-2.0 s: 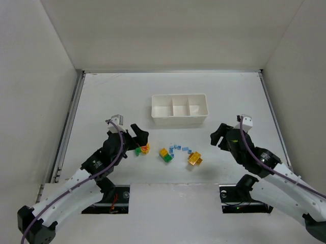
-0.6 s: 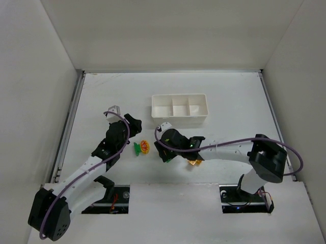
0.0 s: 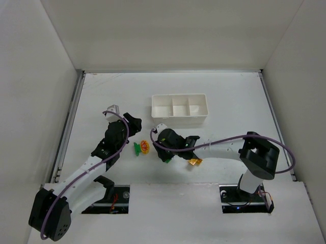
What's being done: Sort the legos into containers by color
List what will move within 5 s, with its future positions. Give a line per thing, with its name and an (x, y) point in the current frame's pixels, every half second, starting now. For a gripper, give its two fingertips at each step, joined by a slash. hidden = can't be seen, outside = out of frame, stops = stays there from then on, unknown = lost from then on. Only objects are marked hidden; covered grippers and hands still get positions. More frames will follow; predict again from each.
small green lego brick: (168, 160) (167, 159) (164, 133) (167, 123) (167, 115) (167, 110) (166, 107) (165, 104) (181, 102) (183, 112) (182, 111)
wide green lego brick: hidden hidden (166, 134) (171, 125) (171, 120) (173, 118) (177, 120) (182, 121) (197, 122) (199, 126) (194, 119)
small yellow lego brick: hidden hidden hidden (172, 119) (174, 114) (176, 112) (181, 113) (185, 114) (200, 115) (202, 120) (197, 113)
robot's left gripper: (132, 122)/(140, 119) (132, 123)/(140, 119) (137, 123)/(145, 120) (155, 119)/(161, 117) (165, 117)/(169, 114) (166, 114)/(168, 112) (163, 113)/(165, 112) (163, 108)/(166, 106) (178, 105)/(183, 104) (179, 105)/(187, 103) (180, 117)/(187, 117)
robot's right gripper: (159, 155)/(165, 151) (160, 155)/(165, 152) (163, 130)/(168, 129) (172, 116)/(175, 117) (171, 112)/(171, 114) (171, 110)/(170, 113) (176, 112)/(176, 115) (181, 115)/(182, 117) (196, 116)/(199, 118) (198, 120)/(202, 122) (194, 113)/(197, 115)

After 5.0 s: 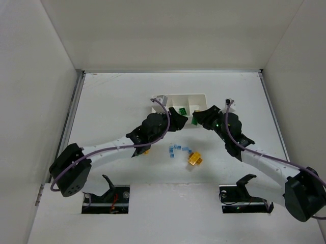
wide green lego brick: (195, 119) (190, 120) (189, 120) (188, 120) (187, 119) (186, 119) (185, 118) (178, 111) (182, 110) stops
small yellow lego brick: (197, 113) (192, 114) (192, 114) (191, 114) (191, 114) (190, 114) (190, 113) (201, 112) (202, 112) (201, 107) (198, 110)
robot's left gripper: (180, 117)/(187, 117) (182, 121)/(188, 122) (186, 125)/(189, 125) (186, 123)/(191, 124) (188, 122)/(190, 123) (186, 122)/(189, 122) (185, 121)/(188, 122) (177, 116)/(180, 116) (180, 106)/(183, 106) (174, 108)/(181, 108) (164, 127)/(171, 127)
robot's right gripper: (194, 113)/(197, 115) (188, 114)/(191, 116) (187, 114)/(190, 116) (187, 114)/(190, 116) (186, 115)/(190, 117) (186, 114)/(191, 118) (188, 115)/(191, 117) (199, 114)/(202, 116) (200, 116)/(204, 118) (200, 108)/(204, 110) (197, 99)/(205, 103)

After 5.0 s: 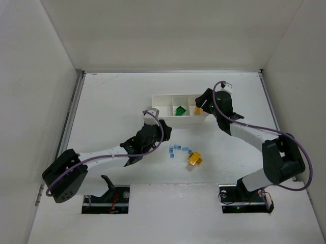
long yellow lego brick: (194, 158) (194, 158) (194, 158) (194, 158) (193, 153) (192, 145) (191, 137) stops
chunky yellow lego brick: (196, 160) (196, 160) (196, 160) (196, 160) (196, 156) (197, 149) (198, 143) stops
robot's left gripper: (164, 127)/(171, 127) (157, 130)/(164, 129) (162, 134)/(169, 134) (163, 133)/(171, 133) (163, 132)/(170, 133) (164, 132)/(172, 132) (175, 135)/(183, 136) (185, 137)/(190, 137) (185, 136)/(192, 137) (186, 133)/(192, 133) (187, 133)/(192, 133)
robot's right gripper: (197, 99)/(205, 103) (187, 123)/(193, 124) (191, 153)/(206, 154) (188, 154)/(201, 155) (191, 156)/(198, 156) (192, 148)/(198, 149) (195, 135)/(199, 137) stops

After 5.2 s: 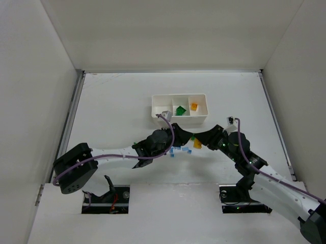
long yellow lego brick: (190, 137) (203, 142) (221, 148) (223, 147) (225, 146) hidden hidden hidden hidden hidden hidden
chunky yellow lego brick: (198, 143) (200, 140) (203, 138) (207, 135) (215, 128) (224, 119) (233, 109) (235, 106) (234, 104) (231, 105) (228, 111)
thin green lego piece: (193, 137) (195, 134) (198, 131) (203, 128) (212, 121) (222, 111) (232, 102) (235, 98) (234, 96) (231, 97) (227, 104)
tiny blue square lego: (190, 151) (190, 162) (190, 173) stops
robot's left gripper: (188, 133)/(192, 133) (183, 130)/(185, 130) (182, 131)/(184, 131) (188, 140)/(195, 141) (201, 147)/(209, 149) (217, 143)/(229, 151) (219, 144)/(232, 155) (223, 143)/(235, 154) (221, 141)/(230, 148) (204, 141)/(214, 149) (191, 110)/(203, 114)
robot's right gripper: (194, 134)/(197, 136) (196, 131)/(199, 133) (201, 129)/(203, 130) (206, 126)/(208, 128) (220, 114)/(223, 117) (238, 102)/(241, 106) (240, 97)/(242, 101) (237, 97)/(240, 101) (237, 95)/(240, 98) (234, 95)/(237, 98) (229, 103)/(232, 106)

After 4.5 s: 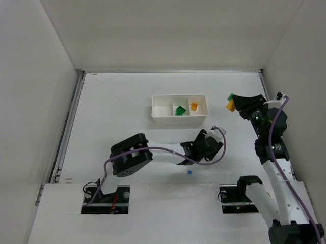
chunky yellow lego brick: (231, 105) (228, 112) (225, 116) (222, 117) (208, 119) (191, 120) (188, 118) (187, 118) (187, 118) (192, 115) (196, 111)
thin green lego piece: (231, 97) (227, 104) (224, 109) (219, 110) (205, 113) (187, 115) (184, 114) (183, 113) (181, 111) (177, 108) (175, 111)
robot's left gripper: (204, 141)/(214, 149) (191, 110)/(203, 114) (192, 106)/(203, 109) (193, 106)/(206, 109) (182, 115)/(192, 114) (181, 118)/(185, 114) (181, 116)/(183, 112) (182, 116)/(183, 113) (180, 116)/(182, 114) (172, 111)/(174, 109) (173, 114)/(177, 113)
robot's right gripper: (234, 95)/(237, 98) (229, 103)/(232, 106) (228, 108)/(231, 111) (226, 108)/(228, 111) (208, 110)/(210, 112) (187, 113)/(188, 116) (185, 110)/(186, 112) (184, 110)/(185, 113) (185, 112)/(186, 114) (190, 110)/(190, 112) (197, 97)/(201, 99)

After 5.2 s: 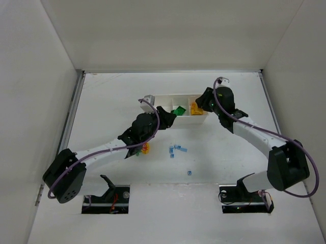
thin green lego piece: (174, 112) (176, 110) (184, 107) (184, 109) (181, 110) stops
stepped green lego brick: (137, 149) (137, 149) (137, 149) (137, 149) (137, 149) (137, 149) (138, 148) (140, 149) (147, 146) (153, 140) (152, 139)
round orange patterned lego: (145, 147) (145, 147) (145, 147) (145, 147) (145, 147) (145, 147) hidden hidden hidden (159, 136) (158, 136)
robot's left gripper: (170, 115)/(175, 114) (172, 112)/(177, 112) (180, 108)/(186, 108) (175, 105)/(186, 106) (154, 107)/(164, 105) (128, 133)/(137, 129) (124, 142)/(132, 137) (123, 145)/(132, 139) (136, 142)/(144, 136) (144, 139)/(151, 134) (149, 136)/(154, 132)
robot's right gripper: (197, 100)/(202, 101) (195, 101)/(203, 102) (202, 102)/(209, 104) (194, 116)/(201, 117) (164, 146)/(171, 144) (144, 153)/(153, 147) (142, 151)/(150, 145) (143, 150)/(149, 145) (151, 148)/(158, 144) (157, 142)/(164, 139) (155, 141)/(162, 138)

